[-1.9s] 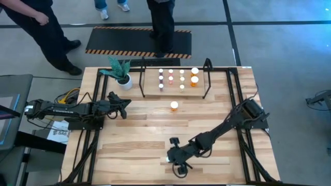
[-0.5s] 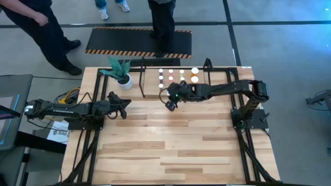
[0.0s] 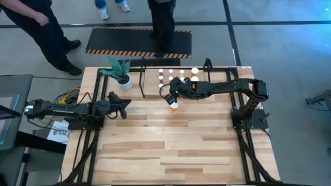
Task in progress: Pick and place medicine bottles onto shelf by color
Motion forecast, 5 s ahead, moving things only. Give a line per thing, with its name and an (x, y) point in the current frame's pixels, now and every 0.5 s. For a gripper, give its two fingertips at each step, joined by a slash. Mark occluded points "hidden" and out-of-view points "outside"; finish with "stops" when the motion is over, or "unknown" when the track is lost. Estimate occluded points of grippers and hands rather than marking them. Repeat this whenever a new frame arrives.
robot's right gripper: (169, 90)/(172, 88) (168, 97)/(171, 95) (168, 94)/(172, 92) (168, 93)/(171, 91) (169, 90)/(172, 88) stops

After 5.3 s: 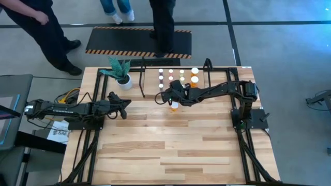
robot's right gripper: (169, 88)/(173, 86) (168, 87)/(172, 86) (167, 88)/(172, 86) (167, 87)/(174, 85) (172, 92)/(180, 90) (176, 99)/(184, 98) (171, 103)/(180, 101) (168, 107)/(179, 104) (167, 109)/(177, 106) (168, 108)/(175, 106) (172, 106)/(179, 105)

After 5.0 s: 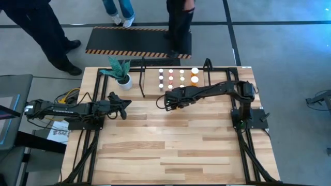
orange bottle with white cap: (178, 104) (187, 99) hidden hidden hidden hidden hidden hidden hidden hidden hidden
robot's right gripper: (172, 106)/(179, 105) (184, 100)/(190, 99) (188, 98)/(195, 98) (190, 93)/(197, 94) (190, 92)/(196, 93) stops

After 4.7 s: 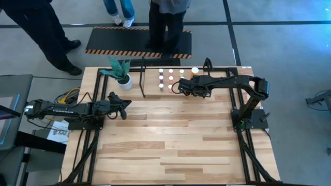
robot's right gripper: (191, 90)/(197, 91) (188, 90)/(195, 91) (189, 90)/(195, 90) (190, 89)/(196, 89) (190, 88)/(197, 89) (189, 87)/(197, 88) (190, 87)/(198, 87) (191, 84)/(199, 85) (193, 84)/(201, 85) (192, 84)/(200, 86) (195, 85)/(202, 88)

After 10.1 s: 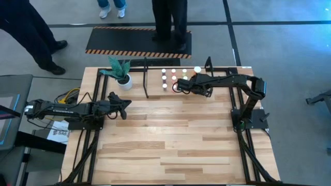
robot's right gripper: (193, 87)/(201, 89) (192, 88)/(200, 90) (191, 94)/(200, 96) (192, 94)/(205, 95) (199, 93)/(212, 89) (208, 97)/(216, 91) (205, 108)/(206, 97) (204, 104)/(204, 94) (203, 102)/(204, 93) (202, 104)/(203, 95) (202, 106)/(204, 97)

